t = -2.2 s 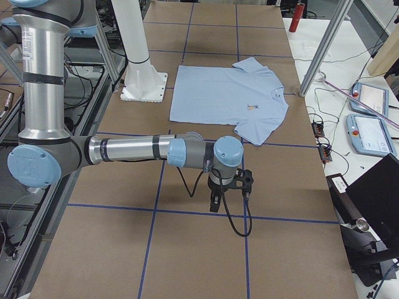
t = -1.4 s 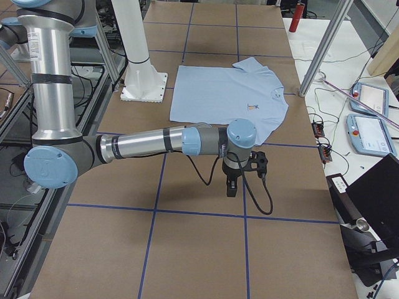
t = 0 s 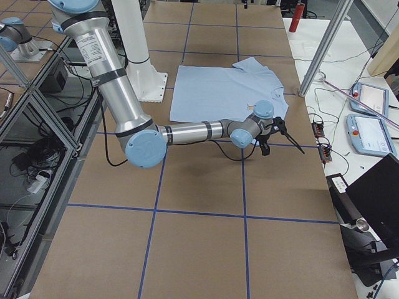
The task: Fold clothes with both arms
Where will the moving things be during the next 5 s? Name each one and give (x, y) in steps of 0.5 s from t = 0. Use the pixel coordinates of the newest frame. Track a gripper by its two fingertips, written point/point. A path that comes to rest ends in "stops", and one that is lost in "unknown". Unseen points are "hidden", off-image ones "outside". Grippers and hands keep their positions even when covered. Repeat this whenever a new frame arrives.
robot's left gripper: (251, 4)/(245, 9) (252, 5)/(245, 10) (252, 6)/(246, 11) (252, 6)/(245, 11) (252, 6)/(246, 11) (252, 6)/(246, 11) (252, 5)/(246, 10) (253, 5)/(246, 10) (255, 6)/(249, 11) (257, 20)/(255, 26) (255, 43)/(255, 49)
robot's right gripper: (257, 140)/(263, 155) (258, 137)/(264, 150) (257, 136)/(263, 149) (256, 139)/(261, 150) (258, 142)/(259, 144) (261, 133)/(261, 133) (260, 108)/(260, 108) (265, 102)/(265, 103) (265, 97)/(268, 102) (257, 88)/(259, 99) (249, 91)/(251, 102)

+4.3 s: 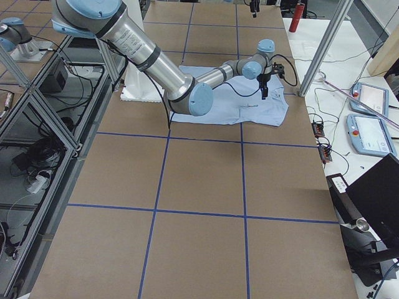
robot's left gripper: (257, 13)/(254, 18) (254, 37)/(254, 43) (255, 51)/(256, 57) (253, 54)/(254, 60) (252, 56)/(252, 62) (252, 59)/(252, 61) (253, 60)/(253, 60) (252, 74)/(252, 75) (251, 84)/(252, 85) (246, 76)/(249, 80) (228, 56)/(229, 61)
robot's right gripper: (260, 89)/(263, 99) (251, 90)/(252, 101) (247, 92)/(249, 103) (246, 93)/(248, 104) (246, 93)/(248, 105) (246, 93)/(248, 105) (246, 94)/(248, 105) (245, 95)/(247, 106) (244, 99)/(246, 111) (240, 98)/(241, 110) (210, 94)/(208, 106)

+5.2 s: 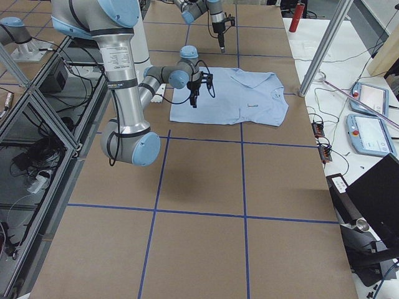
robot's left gripper: (223, 49)/(223, 53) (218, 41)/(217, 46) (218, 41)/(217, 46) (218, 41)/(217, 46) (218, 41)/(218, 46) (218, 41)/(218, 46) (216, 42)/(216, 47) (195, 55)/(196, 61) (183, 61)/(185, 68) (182, 64)/(184, 71) (182, 65)/(184, 71)
robot's right gripper: (197, 96)/(195, 108) (178, 107)/(175, 119) (175, 112)/(171, 122) (173, 117)/(171, 122) (172, 118)/(171, 123) (171, 119)/(171, 119) (173, 115)/(173, 115) (177, 110)/(177, 110) (179, 107)/(179, 108) stops

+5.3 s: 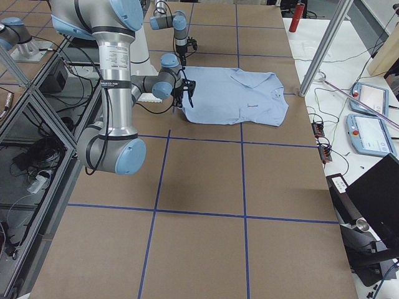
light blue t-shirt: (232, 96) (232, 96) (230, 95) (223, 93) (215, 91) (214, 91) (222, 91) (226, 91) (231, 90) (233, 90) (234, 90)
robot's left gripper: (182, 66)/(184, 70) (182, 68)/(183, 69) (181, 66)/(181, 67) (177, 57)/(177, 57) (162, 54)/(162, 54) (164, 52)/(164, 52) (186, 48)/(186, 48) (207, 47)/(207, 47) (225, 54)/(225, 54) (241, 54)/(241, 55) (245, 58)/(245, 58)
robot's right gripper: (181, 107)/(181, 107) (181, 107)/(181, 107) (181, 107)/(181, 107) (175, 103)/(175, 103) (159, 95)/(159, 95) (168, 99)/(168, 99) (192, 101)/(192, 101) (220, 100)/(220, 100) (243, 103)/(243, 103) (253, 108)/(253, 108) (257, 108)/(257, 108)

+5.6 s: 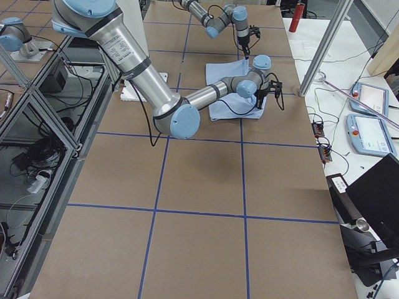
light blue t-shirt: (236, 90) (236, 90) (236, 91) (236, 91) (236, 91) (236, 91) (232, 94) (222, 100) (212, 107) (203, 110) (196, 113)
robot's left gripper: (247, 59)/(247, 59) (246, 60)/(246, 60) (245, 57)/(247, 62) (244, 52)/(247, 59) (242, 51)/(245, 58) (242, 51)/(245, 57) (242, 51)/(244, 57) (241, 52)/(244, 58) (240, 52)/(243, 58) (235, 56)/(238, 61) (224, 61)/(227, 67)
robot's right gripper: (259, 108)/(259, 109) (259, 110)/(259, 110) (256, 110)/(255, 118) (247, 105)/(245, 118) (225, 108)/(224, 121) (217, 109)/(215, 121) (215, 115)/(215, 119) (211, 117)/(211, 118) (178, 120)/(178, 120) (153, 118)/(153, 120) (174, 99)/(172, 112)

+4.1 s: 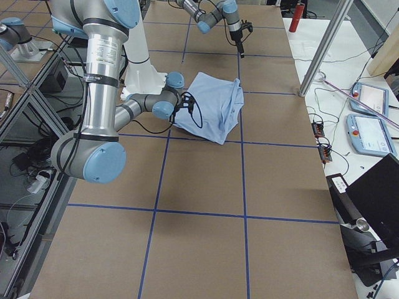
light blue t-shirt: (210, 108) (202, 111) (196, 113) (196, 113) (196, 113) (197, 113) (197, 112) (197, 112) (207, 106) (218, 100) (228, 94)
robot's left gripper: (240, 52)/(242, 58) (235, 56)/(237, 62) (219, 63)/(222, 68) (190, 71)/(196, 76) (191, 75)/(196, 79) (192, 76)/(197, 80) (194, 78)/(195, 79) (199, 77)/(199, 77) (217, 70)/(217, 70) (242, 68)/(242, 68) (261, 72)/(261, 73)
robot's right gripper: (172, 120)/(172, 120) (153, 116)/(153, 119) (178, 96)/(176, 110) (202, 83)/(200, 98) (207, 85)/(205, 100) stops

